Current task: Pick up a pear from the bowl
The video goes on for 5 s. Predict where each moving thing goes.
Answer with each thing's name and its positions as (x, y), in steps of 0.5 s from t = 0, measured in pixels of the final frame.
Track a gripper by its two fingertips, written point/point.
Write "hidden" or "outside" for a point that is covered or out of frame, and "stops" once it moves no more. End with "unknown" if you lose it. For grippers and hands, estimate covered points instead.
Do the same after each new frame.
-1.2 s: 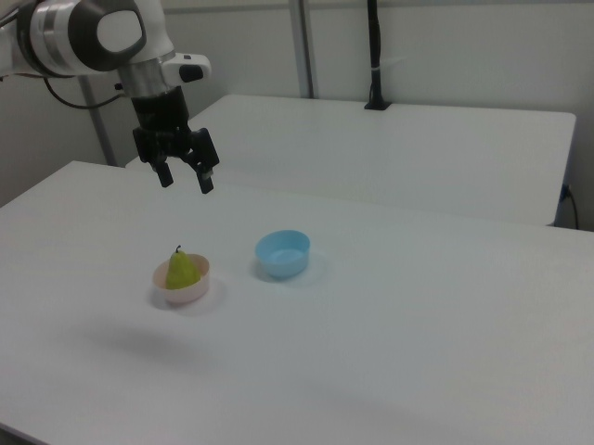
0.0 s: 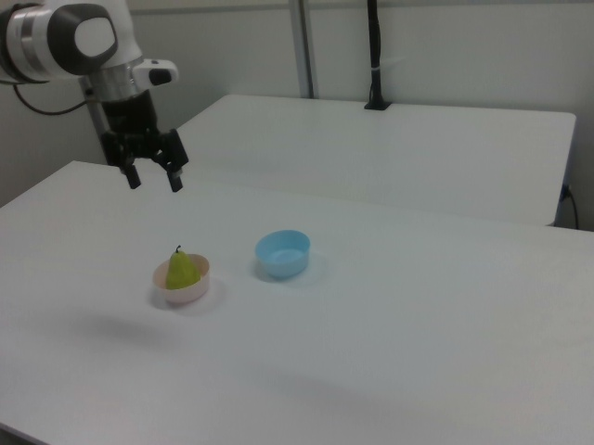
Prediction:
green pear: (183, 272) (183, 272) (183, 271) (183, 257) (182, 243) (182, 229) (239, 250) (269, 273) (283, 297) stops
gripper: (178, 190)/(140, 187) (180, 233)/(143, 232) (190, 263)/(154, 261) (196, 275)/(165, 273) (195, 269)/(171, 268) (194, 230)/(170, 229) (250, 244)/(223, 241) (289, 283)/(263, 278) (298, 297)/(269, 292) (264, 231)/(224, 227) (200, 188)/(161, 182)

